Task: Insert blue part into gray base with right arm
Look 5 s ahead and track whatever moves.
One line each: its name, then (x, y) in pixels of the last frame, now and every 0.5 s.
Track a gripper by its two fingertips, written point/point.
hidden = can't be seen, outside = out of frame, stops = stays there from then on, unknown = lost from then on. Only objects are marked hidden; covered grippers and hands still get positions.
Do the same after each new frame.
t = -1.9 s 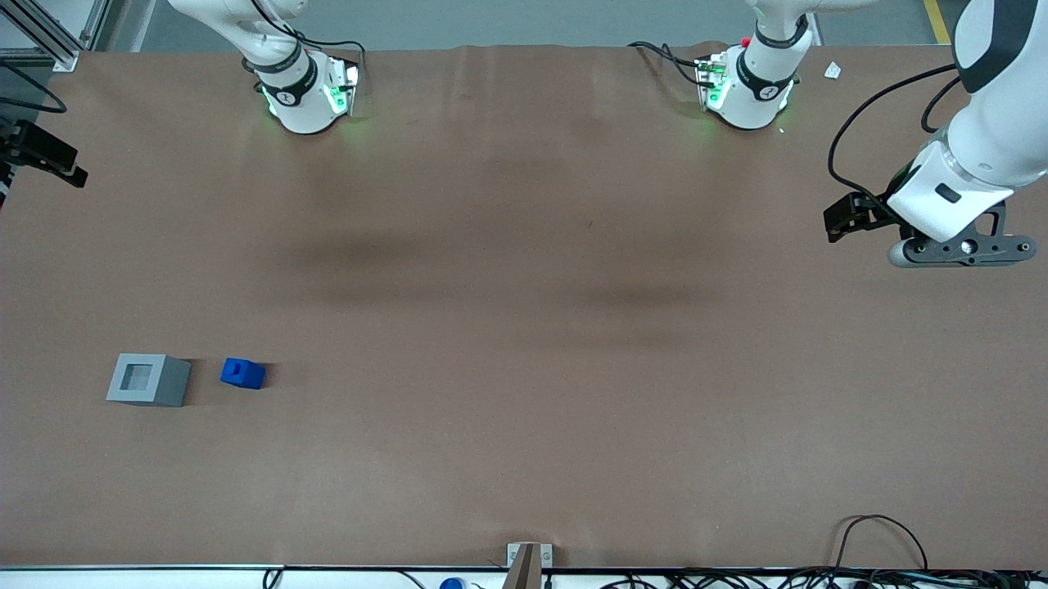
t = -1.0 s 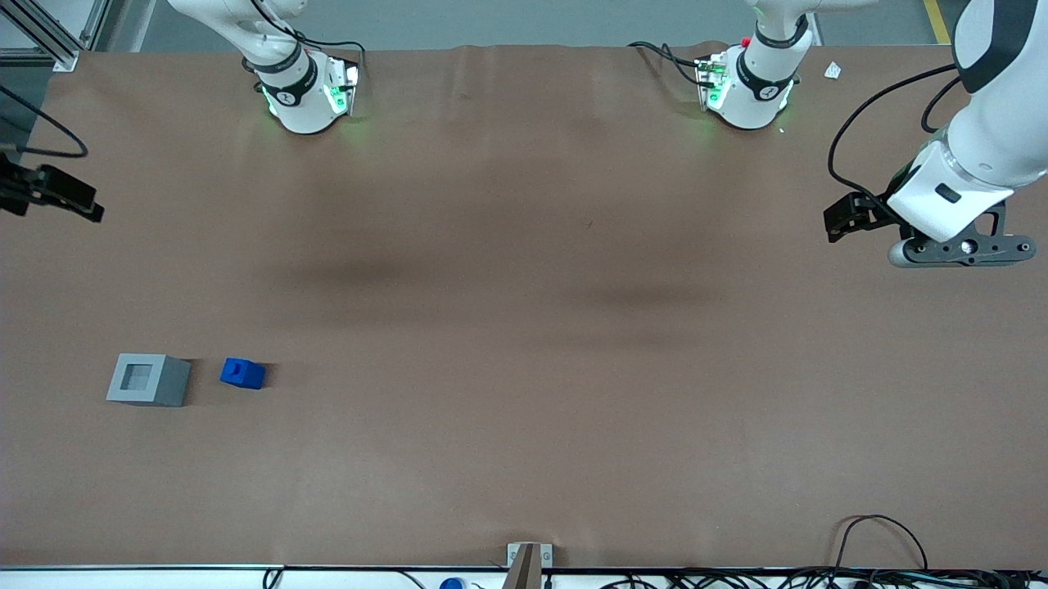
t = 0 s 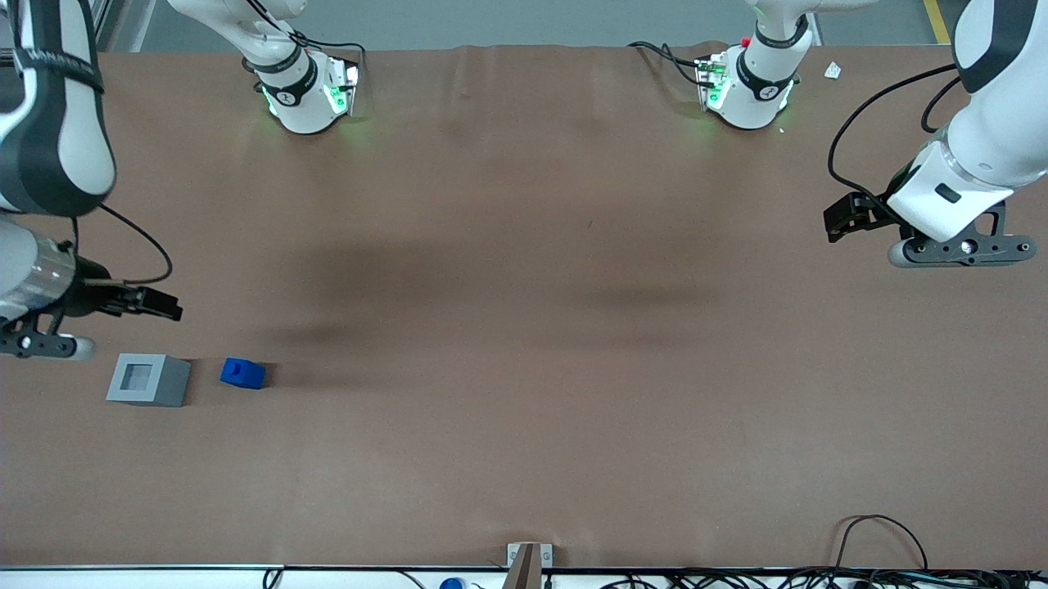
blue block part: (242, 373) (242, 373) (242, 373) (242, 373) (242, 373) (242, 373) (239, 375) (236, 377) (228, 378) (167, 358) (146, 357)
gripper: (126, 313)/(179, 316) (164, 348)/(212, 352) (192, 361)/(236, 366) (209, 359)/(252, 364) (216, 365)/(256, 369) (223, 366)/(255, 370) (226, 367)/(252, 370) (227, 368)/(249, 370) (213, 371)/(236, 374) (148, 351)/(173, 353) (98, 338)/(123, 338)

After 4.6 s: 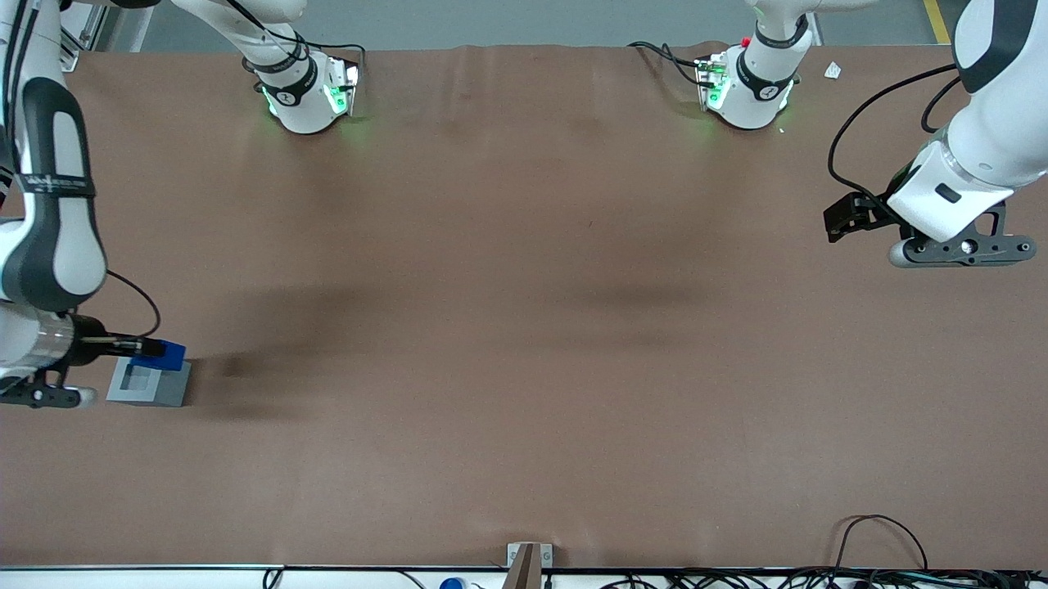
blue block part: (159, 355) (145, 358) (130, 360) (122, 363) (123, 367) (124, 372) stops
gripper: (138, 349)/(163, 350) (96, 338)/(121, 338) (99, 349)/(123, 350) (100, 356)/(123, 357) (104, 360)/(127, 361) (101, 367)/(125, 367) (107, 372)/(130, 373) stops

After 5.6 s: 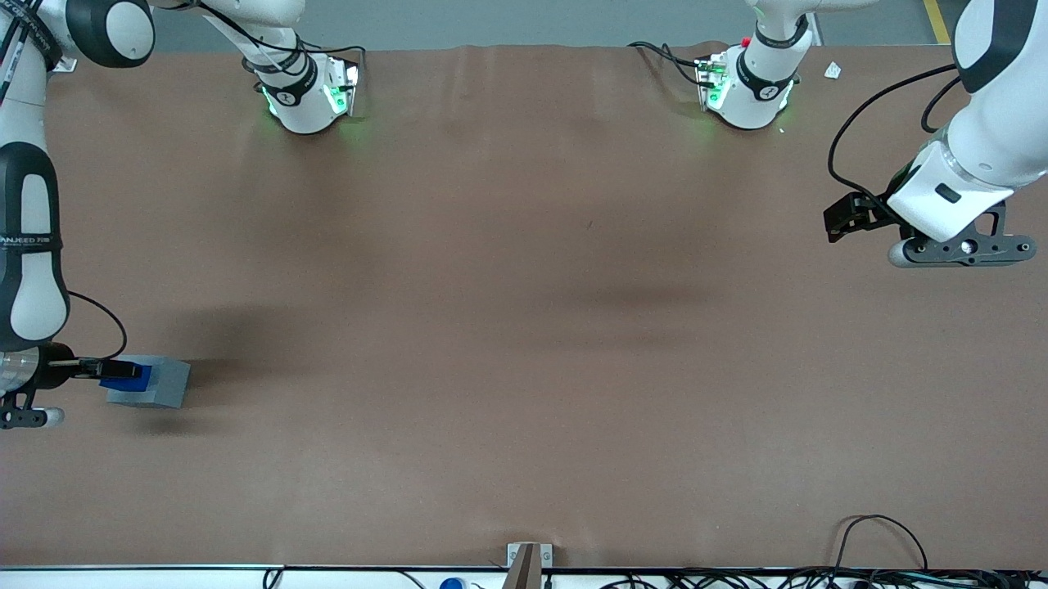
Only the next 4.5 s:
gripper: (96, 372)/(139, 373) (95, 374)/(139, 374) (99, 380)/(144, 378) (89, 380)/(138, 380) (74, 366)/(125, 374) (67, 357)/(123, 362) (66, 316)/(126, 319) (31, 263)/(99, 270) (29, 210)/(98, 216) (35, 207)/(104, 213)

